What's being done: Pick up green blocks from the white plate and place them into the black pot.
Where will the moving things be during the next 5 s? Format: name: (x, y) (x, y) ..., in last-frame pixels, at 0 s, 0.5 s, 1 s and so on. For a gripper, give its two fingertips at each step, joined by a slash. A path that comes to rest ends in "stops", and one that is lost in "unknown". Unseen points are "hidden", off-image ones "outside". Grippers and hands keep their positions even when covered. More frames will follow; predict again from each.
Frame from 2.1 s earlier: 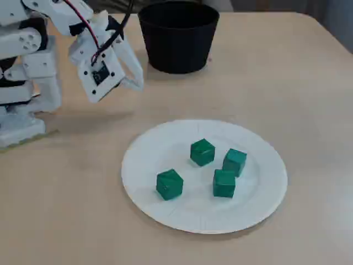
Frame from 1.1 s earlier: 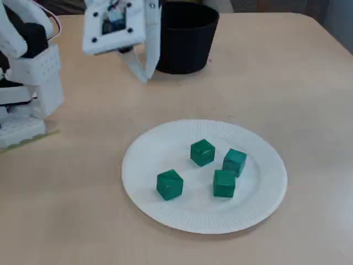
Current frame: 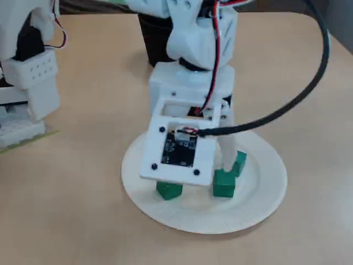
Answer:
green block: (224, 183) (224, 183) (224, 183) hidden (253, 146) hidden hidden (181, 1) hidden hidden hidden
gripper: (178, 165)/(221, 171) (197, 168)/(253, 174) (203, 179)/(257, 187) (211, 189)/(226, 192) (246, 146)/(263, 146) outside outside (183, 7)/outside (195, 15)/(196, 14) (157, 82)/(157, 82) (129, 134)/(135, 139)

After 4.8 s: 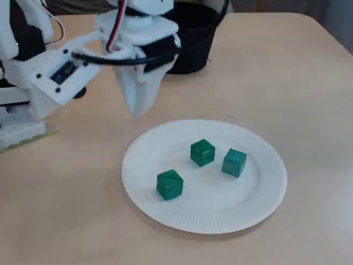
green block: (169, 184) (169, 184) (169, 184) (182, 171) (231, 118) hidden hidden hidden hidden hidden hidden
gripper: (133, 117)/(133, 117) (132, 144)/(164, 173) (145, 169)/(175, 197) (167, 188)/(177, 195) (250, 65)/(265, 57) outside (186, 1)/outside (183, 0)/outside (198, 28)/(198, 28) (173, 98)/(173, 98) (203, 129)/(209, 129)

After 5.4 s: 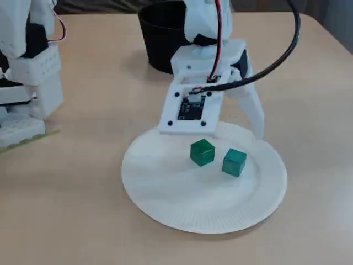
gripper: (218, 141)/(258, 142) (220, 157)/(257, 161) (228, 169)/(244, 171) (258, 127)/(274, 125) outside outside outside (188, 12)/(188, 12) (174, 81)/(174, 81) (180, 103)/(180, 103) (173, 123)/(194, 132)

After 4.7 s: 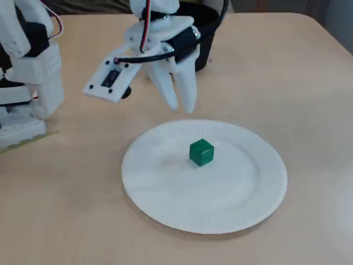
green block: (201, 152) (201, 152) (201, 152) (222, 135) (238, 121) hidden hidden hidden hidden hidden hidden
gripper: (177, 113)/(191, 116) (179, 128)/(205, 139) (197, 147)/(227, 160) (194, 153)/(204, 159) (255, 84)/(269, 82) outside outside (182, 4)/outside outside (155, 19)/(155, 19) (163, 27)/(163, 27)

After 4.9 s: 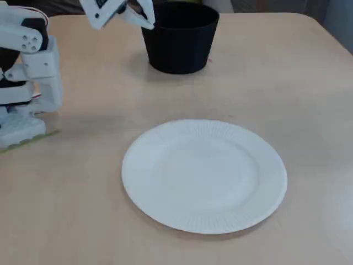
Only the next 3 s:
gripper: (157, 29)/(157, 29) outside (192, 10)/(192, 10) (159, 57)/(159, 57) (156, 87)/(156, 87) stops

